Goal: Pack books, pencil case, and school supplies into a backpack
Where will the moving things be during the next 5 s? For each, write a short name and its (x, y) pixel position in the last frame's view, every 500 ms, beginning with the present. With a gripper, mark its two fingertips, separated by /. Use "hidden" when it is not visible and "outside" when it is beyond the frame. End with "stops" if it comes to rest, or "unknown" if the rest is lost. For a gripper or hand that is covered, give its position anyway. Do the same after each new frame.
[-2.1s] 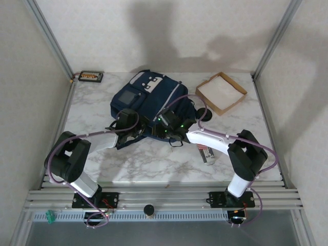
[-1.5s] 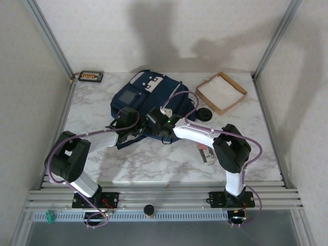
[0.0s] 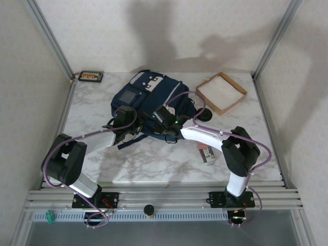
navy blue backpack: (153, 105) (153, 105) (154, 105) (153, 105) (148, 107) (145, 108) (143, 109) (143, 108) (142, 110) (136, 114) (134, 114)
left gripper: (147, 116)/(144, 121) (149, 116)/(147, 121) (151, 118)/(149, 122) (149, 119)/(147, 122) (133, 117)/(132, 120) (139, 123)/(135, 134) (148, 127)/(143, 145) (152, 127)/(148, 140) (141, 128)/(140, 133) (116, 127)/(116, 131) (112, 127)/(112, 130)
right gripper: (154, 127)/(155, 131) (159, 128)/(160, 132) (164, 128)/(165, 133) (170, 128)/(171, 133) (174, 122)/(176, 128) (169, 124)/(172, 131) (165, 127)/(168, 133) (165, 128)/(168, 134) (166, 125)/(169, 132) (174, 114)/(175, 122) (156, 124)/(159, 132)

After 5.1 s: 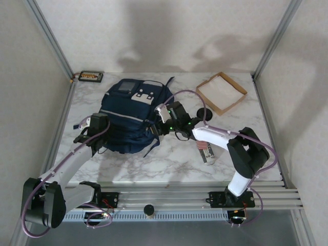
right gripper: (150, 127)/(155, 135) (143, 122)/(149, 131) (143, 127)/(149, 136) (143, 132)/(149, 140) (145, 133)/(150, 141) (148, 129)/(152, 137) (153, 124)/(156, 132) (142, 131)/(146, 138) (142, 129)/(145, 136) stops

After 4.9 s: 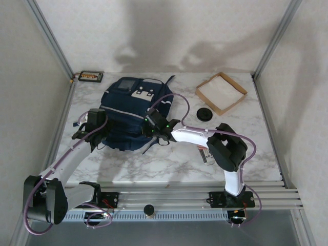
left gripper: (110, 122)/(110, 126) (110, 121)/(110, 125) (105, 119)/(104, 124) (106, 118)/(103, 125) (121, 124)/(114, 138) (125, 129)/(121, 136) (119, 128)/(118, 132) (118, 127)/(116, 131) (119, 126)/(116, 131) (124, 123)/(120, 132) (134, 120)/(129, 132)
right gripper: (142, 129)/(145, 135) (145, 129)/(147, 135) (160, 116)/(161, 122) (148, 124)/(153, 132) (144, 125)/(150, 133) (147, 123)/(153, 132) (149, 115)/(155, 125) (150, 110)/(154, 117) (144, 105)/(147, 113) (136, 105)/(139, 112) (139, 106)/(142, 111)

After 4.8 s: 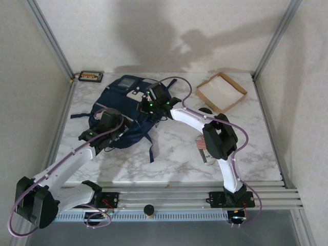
navy blue backpack: (128, 110) (128, 112) (128, 112) (128, 112) (129, 112) (133, 113) (137, 113) (139, 114) (141, 114) (144, 115) (151, 116)
left gripper: (129, 121)/(124, 133) (142, 118)/(137, 130) (146, 114)/(142, 127) (146, 117)/(143, 126) (152, 115)/(150, 120) (146, 120)/(144, 125) (140, 124)/(138, 129) (138, 126)/(136, 131) (138, 126)/(136, 131) (138, 128)/(135, 132) (139, 130)/(137, 134)
right gripper: (138, 106)/(141, 111) (140, 106)/(143, 111) (140, 105)/(143, 111) (140, 105)/(144, 111) (142, 104)/(146, 110) (148, 105)/(154, 112) (153, 106)/(162, 114) (152, 111)/(161, 119) (144, 118)/(154, 127) (149, 121)/(157, 129) (169, 116)/(176, 122)

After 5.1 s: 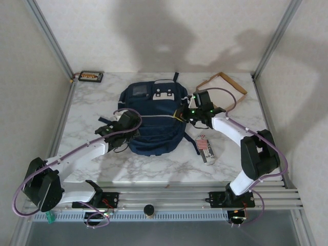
navy blue backpack: (153, 116) (153, 117) (152, 118) (152, 119) (152, 119) (155, 120) (158, 121) (162, 122) (164, 122) stops
left gripper: (139, 130)/(137, 134) (139, 130)/(137, 134) (139, 130)/(137, 134) (138, 130)/(136, 133) (136, 129)/(134, 132) (135, 126)/(133, 131) (135, 124)/(134, 129) (135, 121)/(134, 127) (129, 115)/(129, 124) (129, 112)/(129, 124) (137, 116)/(137, 127)
right gripper: (174, 115)/(181, 121) (162, 118)/(166, 126) (158, 130)/(165, 136) (154, 133)/(162, 141) (150, 121)/(155, 135) (154, 116)/(157, 133) (165, 115)/(166, 133) (175, 115)/(174, 133) (178, 113)/(176, 131) (179, 111)/(170, 127) (192, 110)/(176, 123)

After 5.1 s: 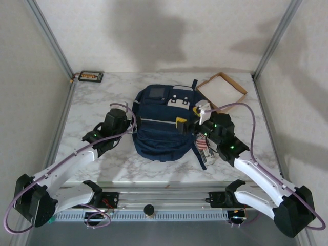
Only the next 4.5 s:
navy blue backpack: (166, 121) (159, 117) (154, 113) stops
flag-print pencil case: (205, 150) (205, 150) (205, 150) (205, 150) (205, 150) (205, 148) (204, 140) (204, 138) (202, 136) (192, 126)
left gripper: (139, 117)/(138, 127) (149, 126)/(148, 133) (156, 131)/(157, 137) (157, 126)/(157, 133) (157, 120)/(155, 131) (159, 118)/(155, 132) (169, 125)/(162, 138) (168, 123)/(162, 133) (163, 122)/(158, 128) (164, 116)/(161, 122)
right gripper: (195, 109)/(178, 122) (178, 97)/(169, 106) (170, 94)/(168, 102) (195, 130)/(199, 140) (193, 158)/(219, 164) (194, 156)/(212, 159) (196, 147)/(210, 151) (196, 145)/(210, 149) (195, 143)/(208, 146) (185, 132)/(199, 135)

